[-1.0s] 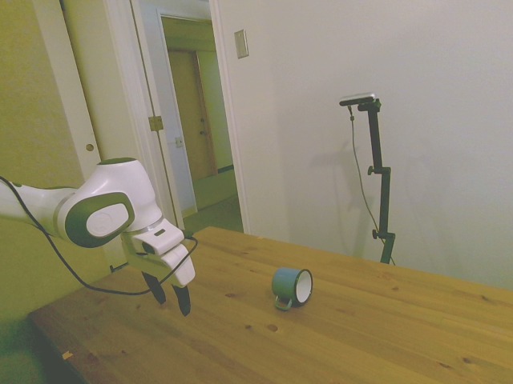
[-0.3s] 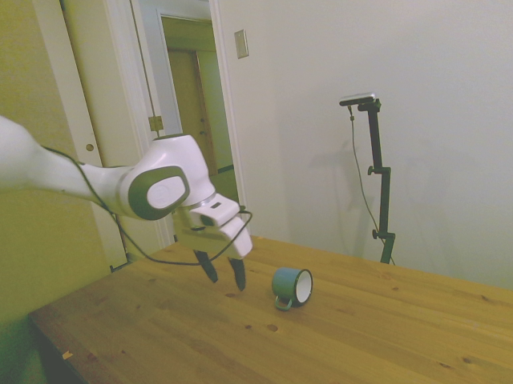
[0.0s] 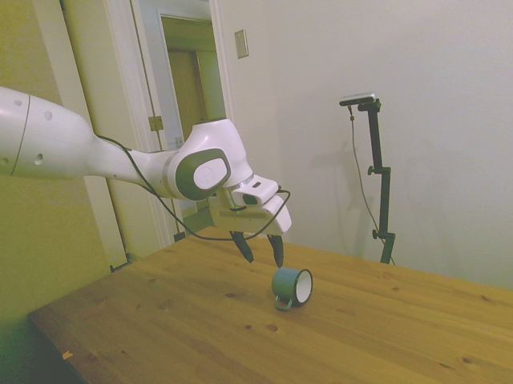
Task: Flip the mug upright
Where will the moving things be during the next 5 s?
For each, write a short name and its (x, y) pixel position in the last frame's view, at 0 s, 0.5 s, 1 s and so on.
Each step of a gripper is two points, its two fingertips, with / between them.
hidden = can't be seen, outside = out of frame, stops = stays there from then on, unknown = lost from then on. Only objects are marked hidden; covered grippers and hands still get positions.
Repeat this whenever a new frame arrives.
green enamel mug: (292, 288) (292, 288) (292, 288) (292, 288) (292, 288) (292, 288) (291, 288) (291, 288) (289, 287) (281, 286) (285, 279)
gripper: (282, 265)/(256, 260) (313, 272)/(285, 264) (324, 277)/(296, 267) (314, 280)/(287, 266) (308, 283)/(281, 267) (300, 285)/(276, 266) (289, 282)/(268, 261) (284, 282)/(265, 260) (284, 284)/(265, 262) (279, 278)/(268, 266) (275, 270)/(274, 268)

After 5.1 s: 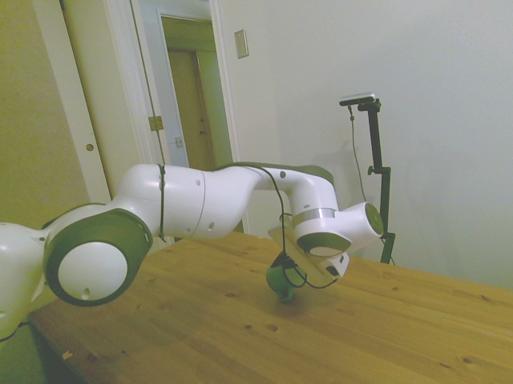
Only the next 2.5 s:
green enamel mug: (286, 278) (274, 271) (252, 291) (261, 294) stops
gripper: (278, 267)/(276, 265) (262, 265)/(262, 265) (241, 285)/(241, 285) (249, 292)/(249, 292) (251, 295)/(251, 295) (261, 287)/(252, 286)

